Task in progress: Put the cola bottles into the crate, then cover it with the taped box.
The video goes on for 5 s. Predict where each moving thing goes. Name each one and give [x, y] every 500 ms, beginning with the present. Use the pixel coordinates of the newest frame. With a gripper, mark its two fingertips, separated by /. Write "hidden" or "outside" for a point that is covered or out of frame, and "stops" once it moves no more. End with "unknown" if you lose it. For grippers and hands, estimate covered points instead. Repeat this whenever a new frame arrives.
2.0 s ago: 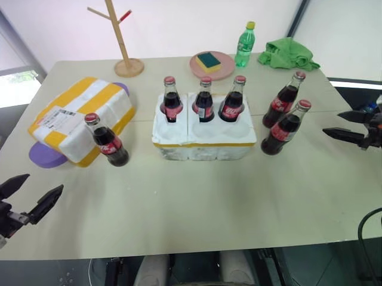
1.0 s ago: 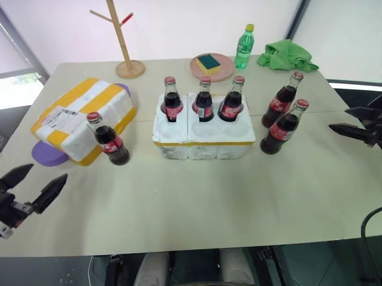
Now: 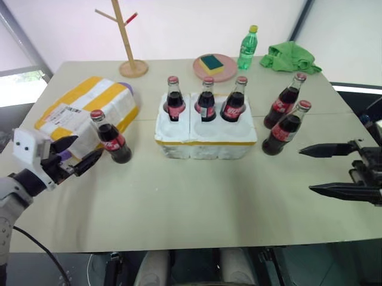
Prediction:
glass cola bottle: [110, 141] [116, 135] [118, 135] [121, 136] [138, 89] [158, 75] [168, 102] [171, 123] stops
white foam box with yellow tape: [84, 120] [91, 117] [92, 116] [92, 116] [92, 116] [91, 116] [89, 117] stops
left gripper: [78, 136]/[104, 148] [96, 132]/[119, 144] [112, 129]/[132, 142] [120, 128]/[140, 138] [146, 87]/[164, 99] [167, 76]/[184, 89] [173, 98]/[188, 115] [164, 117]/[178, 136] [161, 94]/[174, 126] [193, 111]/[203, 141] [195, 106]/[205, 135]
right gripper: [299, 152]/[309, 188] [287, 149]/[300, 185] [284, 147]/[297, 184] [285, 145]/[298, 182] [283, 140]/[291, 175] [280, 138]/[285, 171] [280, 137]/[283, 169] [284, 136]/[282, 164] [299, 130]/[289, 148] [299, 130]/[285, 142] [285, 127]/[267, 137]

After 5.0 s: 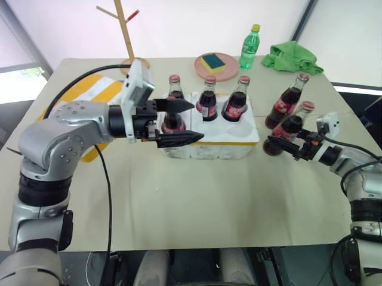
glass cola bottle: [285, 130] [285, 129] [317, 89] [247, 89] [214, 99] [208, 111] [203, 121] stops
glass cola bottle: [283, 102] [283, 102] [283, 102] [283, 102] [283, 102] [283, 102] [283, 102] [283, 102] [279, 99] [276, 98] [273, 99]
left gripper: [195, 106]/[205, 135] [192, 106]/[202, 135] [173, 109]/[186, 138] [168, 106]/[180, 136] [169, 104]/[181, 133] [176, 101]/[188, 130] [188, 97]/[199, 125] [205, 88]/[215, 117] [205, 90]/[214, 120] stops
right gripper: [285, 127]/[267, 137] [278, 125]/[263, 133] [295, 90]/[283, 97] [229, 93]/[219, 104] [207, 97]/[198, 113] [219, 94]/[209, 114] [245, 89]/[237, 113] [301, 102]/[281, 116] [286, 99]/[268, 111] [276, 95]/[259, 102] [273, 95]/[260, 101]

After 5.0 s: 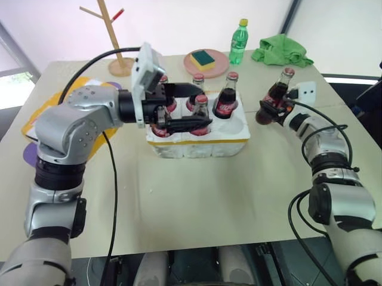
glass cola bottle: [273, 99] [262, 94] [251, 86] [239, 104] [234, 112] [230, 120] [232, 121] stops
white foam box with yellow tape: [80, 119] [80, 119] [80, 119] [80, 119] [80, 119] [80, 119] [80, 119] [80, 118] [80, 113] [80, 108] [75, 95]
left gripper: [203, 91]/[213, 120] [198, 94]/[208, 124] [192, 97]/[204, 126] [166, 104]/[181, 133] [133, 114]/[152, 142] [100, 123]/[124, 151] [51, 150]/[73, 169] [30, 157]/[49, 172] [39, 146]/[54, 157] [48, 134]/[60, 142] [45, 115]/[54, 122]
right gripper: [273, 95]/[260, 101] [258, 92]/[246, 102] [242, 88]/[232, 102] [248, 87]/[240, 108] [264, 76]/[258, 104] [281, 65]/[276, 99] [272, 68]/[278, 106] [266, 68]/[279, 110] [267, 69]/[279, 110] [268, 70]/[279, 111] [271, 71]/[280, 110]

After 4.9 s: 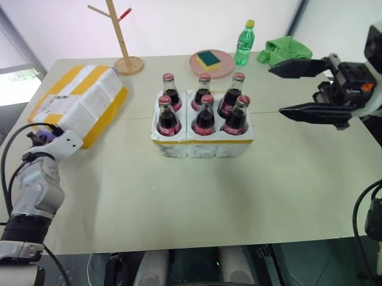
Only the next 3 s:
white foam box with yellow tape: [79, 106] [61, 48] [145, 22] [203, 68] [207, 85] [207, 93] [208, 99]
left gripper: [53, 127]/[62, 133] [14, 65]/[23, 76] [83, 31]/[88, 43] [141, 59]/[142, 70] [148, 75]/[148, 88] [150, 84]/[150, 99] [151, 89]/[151, 110]
right gripper: [268, 70]/[279, 111] [282, 74]/[287, 105] [295, 77]/[294, 105] [301, 78]/[298, 104] [301, 78]/[297, 103] [298, 79]/[294, 103] [295, 85]/[291, 108]

